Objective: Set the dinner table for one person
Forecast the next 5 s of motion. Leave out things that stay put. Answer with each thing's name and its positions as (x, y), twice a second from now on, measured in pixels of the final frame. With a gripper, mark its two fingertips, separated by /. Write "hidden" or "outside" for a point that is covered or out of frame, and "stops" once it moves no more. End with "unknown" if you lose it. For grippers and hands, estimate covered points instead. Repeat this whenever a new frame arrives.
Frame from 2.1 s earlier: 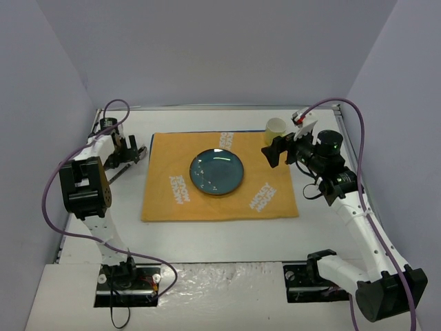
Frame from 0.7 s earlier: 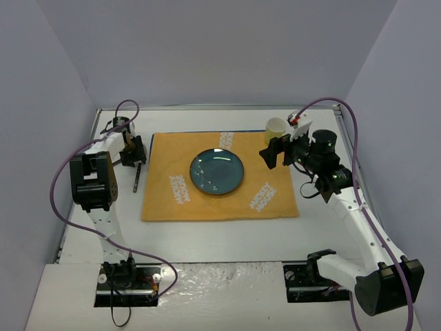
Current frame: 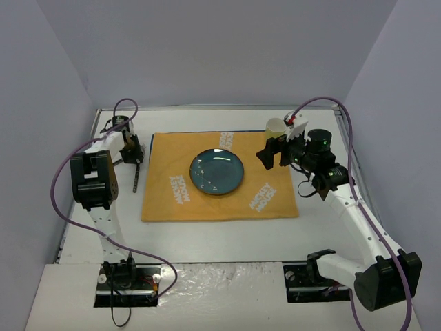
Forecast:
spoon with dark handle: (139, 169) (139, 169) (149, 154) (185, 155) (218, 165) (251, 175) (260, 177) stops
robot's left gripper: (139, 163)/(142, 162) (141, 162)/(141, 162) (145, 145)/(146, 144) (186, 146)/(187, 146) (238, 160)/(238, 159) (262, 164)/(263, 164) (262, 167)/(262, 167) (263, 169)/(263, 169) (262, 170)/(263, 170) (261, 169)/(264, 168) (254, 173)/(262, 170)
robot's right gripper: (258, 153)/(278, 143) (250, 156)/(270, 146) (217, 164)/(236, 152) (202, 166)/(224, 155) (274, 154)/(301, 151) (280, 165)/(307, 163) (278, 166)/(306, 164) stops

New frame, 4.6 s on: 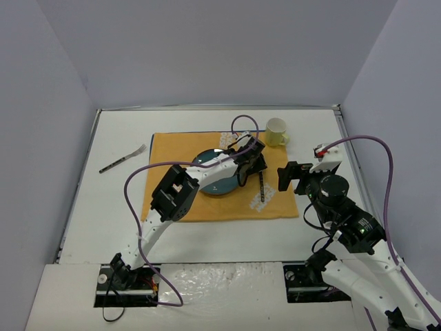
fork with dark handle: (123, 159) (123, 159) (123, 159) (123, 159) (124, 159) (124, 162) (133, 163) (162, 166) (174, 174) stops
robot's left gripper: (260, 169)/(265, 167) (249, 170)/(259, 168) (163, 138)/(177, 135) (122, 149)/(136, 151) (118, 161)/(129, 162) (123, 162)/(126, 162) (128, 164)/(129, 164) (176, 173)/(177, 173) (175, 174)/(176, 174) (175, 177)/(176, 177) (174, 178)/(175, 178)
robot's right gripper: (278, 169)/(306, 167) (278, 169)/(306, 167) (278, 166)/(306, 161) (269, 167)/(295, 159) (265, 167)/(292, 160) (265, 167)/(291, 159) (268, 168)/(294, 160) stops

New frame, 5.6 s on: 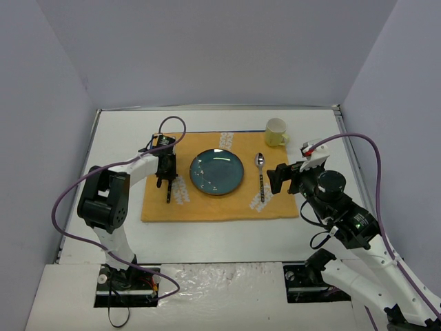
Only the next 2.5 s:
robot's left gripper: (171, 178)/(172, 178) (167, 178)/(174, 178) (144, 154)/(165, 152) (89, 180)/(120, 172) (85, 197)/(115, 187) (89, 198)/(118, 188)
robot's right gripper: (268, 171)/(293, 163) (268, 171)/(294, 163) (284, 164)/(312, 160) (323, 164)/(356, 167) (322, 169)/(353, 175) (322, 170)/(353, 177)

